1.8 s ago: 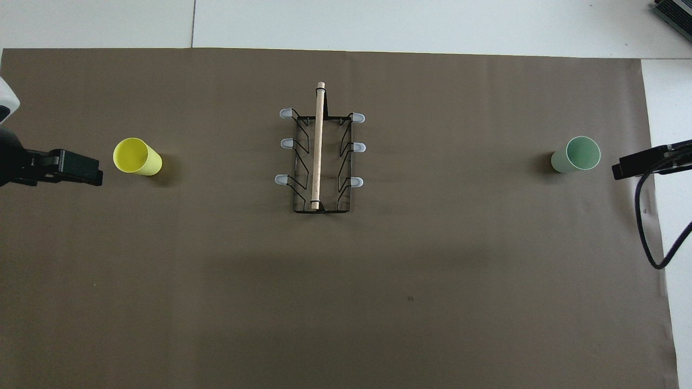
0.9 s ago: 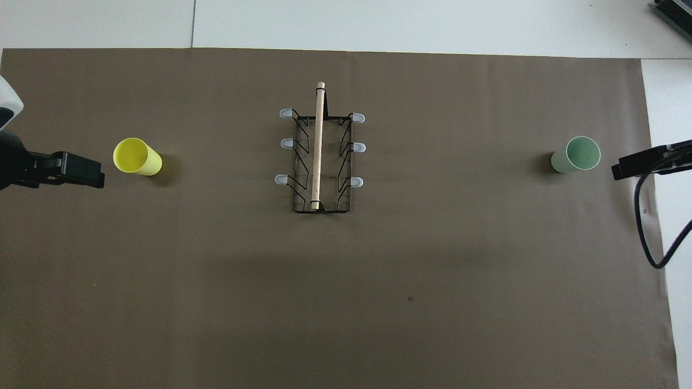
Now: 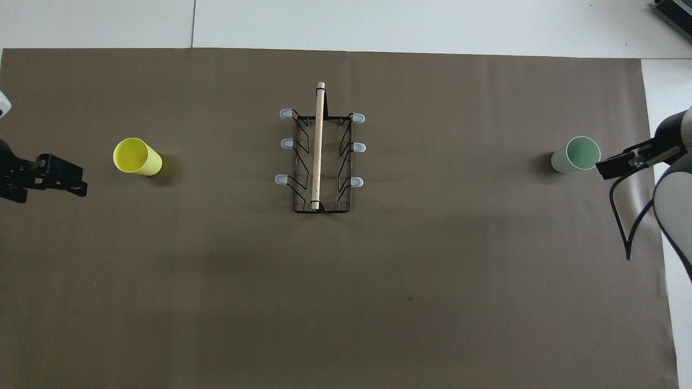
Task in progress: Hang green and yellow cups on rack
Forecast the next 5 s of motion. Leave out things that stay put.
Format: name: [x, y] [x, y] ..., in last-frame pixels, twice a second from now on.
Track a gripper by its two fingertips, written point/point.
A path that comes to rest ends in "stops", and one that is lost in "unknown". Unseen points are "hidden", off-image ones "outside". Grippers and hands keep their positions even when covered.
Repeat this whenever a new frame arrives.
green cup: [575, 155] [575, 155] [575, 155] [575, 155] [575, 155] [575, 155] [575, 155] [576, 155] [580, 156] [581, 156] [592, 157]
robot's left gripper: [83, 190]/[26, 195] [44, 170]/[7, 202] [50, 153]/[49, 199] [58, 164]/[76, 198] [84, 172]/[108, 200] [99, 165]/[125, 193] [112, 158]/[138, 184] [121, 150]/[148, 175] [128, 143]/[156, 167] [137, 140]/[164, 164] [141, 140]/[161, 158]
robot's right gripper: [655, 144]/[604, 166] [649, 138]/[617, 181] [636, 127]/[632, 180] [574, 121]/[590, 165] [543, 134]/[559, 172] [534, 146]/[548, 181] [548, 142]/[565, 175] [561, 140]/[577, 173] [569, 140]/[585, 173] [570, 140]/[587, 172] [579, 139]/[597, 167]

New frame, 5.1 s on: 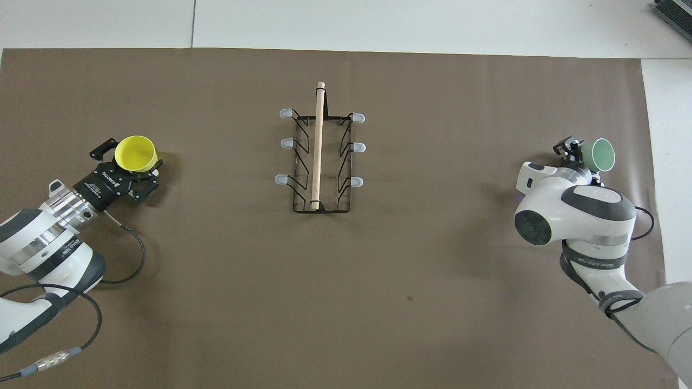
yellow cup: [137, 155] [135, 148] [146, 132] [172, 143] [195, 164] hidden hidden hidden [250, 191] [263, 191] [251, 183]
green cup: [594, 157] [592, 155] [595, 146] [593, 144] [585, 146] [554, 157] [523, 160] [521, 151] [531, 144] [560, 146] [598, 162]
robot's left gripper: [141, 139]/[161, 158] [141, 134]/[152, 159] [149, 120]/[152, 149] [166, 131]/[166, 162] [183, 151]/[181, 183] [193, 174]/[188, 205] [199, 179]/[195, 211] [218, 176]/[216, 208] [240, 176]/[237, 207] [253, 175]/[248, 206] [238, 166]/[234, 197]
robot's right gripper: [581, 141]/[597, 165] [580, 140]/[594, 163] [584, 131]/[595, 154] [582, 128]/[589, 153] [578, 134]/[580, 163] [559, 143]/[554, 172] [524, 151]/[513, 178] [495, 143]/[481, 168] [524, 135]/[514, 162] [547, 134]/[539, 163] [581, 148]/[577, 180]

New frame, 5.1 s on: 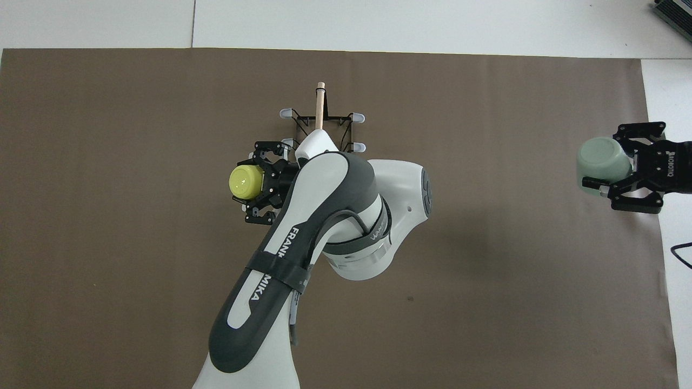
yellow cup: [250, 182] [265, 184] [276, 188] [284, 185] hidden [285, 187] stops
green cup: [602, 164] [597, 166] [573, 167] [532, 160] [464, 142] [409, 147] [374, 157] [359, 159] [358, 161] [351, 175] [350, 179]
robot's left gripper: [239, 165]/[235, 197] [254, 168]/[249, 198] [265, 171]/[259, 200] [270, 164]/[261, 208] [238, 132]/[228, 179] [158, 96]/[143, 144] [118, 85]/[95, 128] [105, 86]/[70, 118] [110, 143]/[57, 151] [93, 181]/[34, 182] [91, 182]/[32, 182]
robot's right gripper: [583, 148]/[579, 180] [581, 147]/[576, 180] [555, 149]/[551, 181] [518, 143]/[511, 173] [455, 123]/[442, 151] [401, 127]/[382, 152] [377, 139]/[356, 161] [357, 141]/[336, 163] [358, 145]/[337, 165] [350, 159]/[330, 179] [345, 165]/[327, 185]

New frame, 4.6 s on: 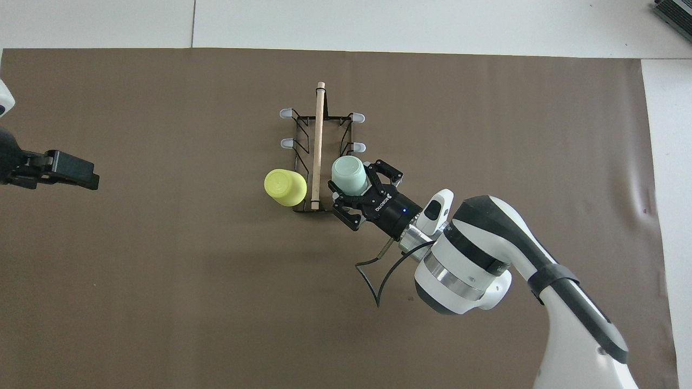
robot's right gripper: [348, 162]/[328, 182] [345, 165]/[327, 185] [355, 162]/[328, 190] [367, 140]/[335, 170] [412, 104]/[384, 142] [455, 93]/[440, 137] [491, 123]/[492, 166] [524, 142]/[535, 187] [543, 164]/[540, 210] [568, 192]/[546, 227] [576, 195]/[540, 221]

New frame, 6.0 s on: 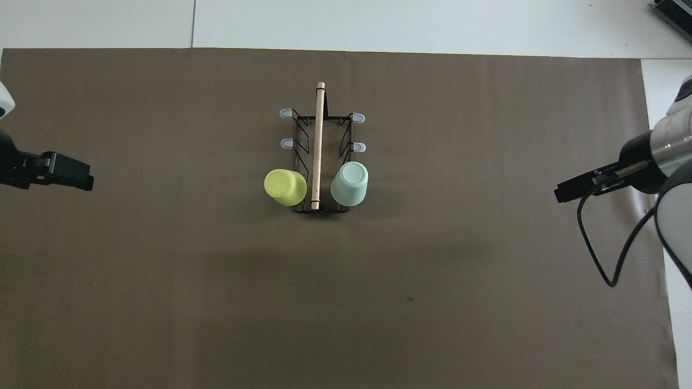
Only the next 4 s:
robot's right gripper: [610, 182]/[561, 195] [616, 187]/[564, 194] [623, 186]/[571, 193] [627, 181]/[574, 187] [636, 179]/[583, 184] [643, 178]/[589, 183] [648, 181]/[593, 186] stops

